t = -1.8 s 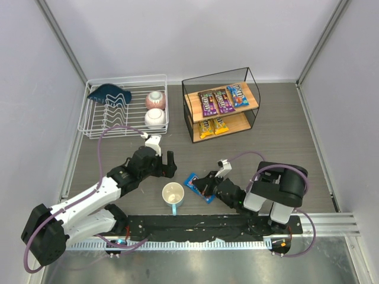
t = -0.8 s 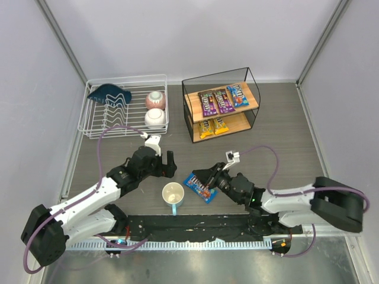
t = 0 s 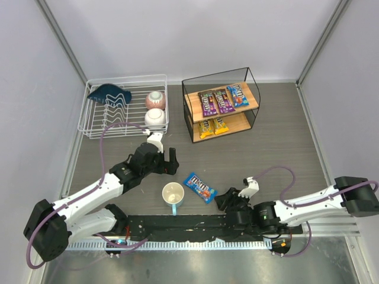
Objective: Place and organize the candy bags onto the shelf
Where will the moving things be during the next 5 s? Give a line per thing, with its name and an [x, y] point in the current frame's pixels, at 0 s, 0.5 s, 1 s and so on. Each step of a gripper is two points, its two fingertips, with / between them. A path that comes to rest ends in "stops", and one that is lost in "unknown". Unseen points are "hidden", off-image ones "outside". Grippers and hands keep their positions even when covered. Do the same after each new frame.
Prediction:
blue M&M's candy bag: [200, 188] [200, 188] [200, 188] [200, 188] [200, 188] [200, 188] [215, 174] [224, 167] [230, 160] [235, 153] [239, 146]
robot's right gripper: [216, 198]/[224, 199] [218, 195]/[224, 198] [217, 194]/[223, 197] [213, 192]/[219, 196] [211, 192]/[215, 195] [212, 194]/[212, 194] [224, 179]/[224, 179] [235, 173]/[235, 173] [242, 166]/[242, 166] [248, 160]/[248, 160] [249, 151]/[249, 151]

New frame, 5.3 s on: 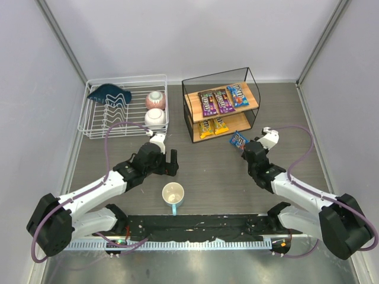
blue M&M's candy bag: [242, 143] [245, 138] [243, 131] [241, 127] [238, 125] [236, 123] [237, 125] [239, 128] [241, 128] [240, 126] [238, 123]
robot's right gripper: [250, 146]/[250, 146] [248, 139]/[248, 139] [244, 133]/[244, 133] [240, 130]/[240, 130] [238, 127]/[238, 127] [236, 128]/[236, 128] [242, 131]/[242, 131] [247, 134]/[247, 134] [249, 136]/[249, 136] [248, 133]/[248, 133] [244, 128]/[244, 128]

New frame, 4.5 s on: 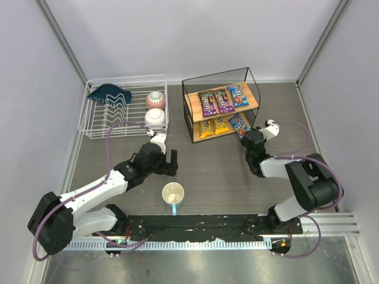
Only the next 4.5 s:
blue M&M's candy bag: [240, 126] [238, 123] [235, 121] stops
robot's left gripper: [158, 161]/[177, 166] [158, 160]/[177, 164] [158, 160]/[177, 164] [158, 160]/[177, 164] [158, 160]/[177, 164] [158, 160]/[177, 164] [158, 160]/[177, 164] [158, 160]/[177, 164] [157, 158]/[176, 162] [154, 154]/[174, 156]
robot's right gripper: [248, 132]/[248, 132] [244, 127]/[244, 127] [241, 125]/[241, 125] [239, 125]/[239, 125] [240, 125]/[240, 125] [240, 126]/[241, 127] [239, 127]/[240, 128] [238, 123]/[243, 130] [240, 128]/[247, 136] [239, 138]/[251, 150]

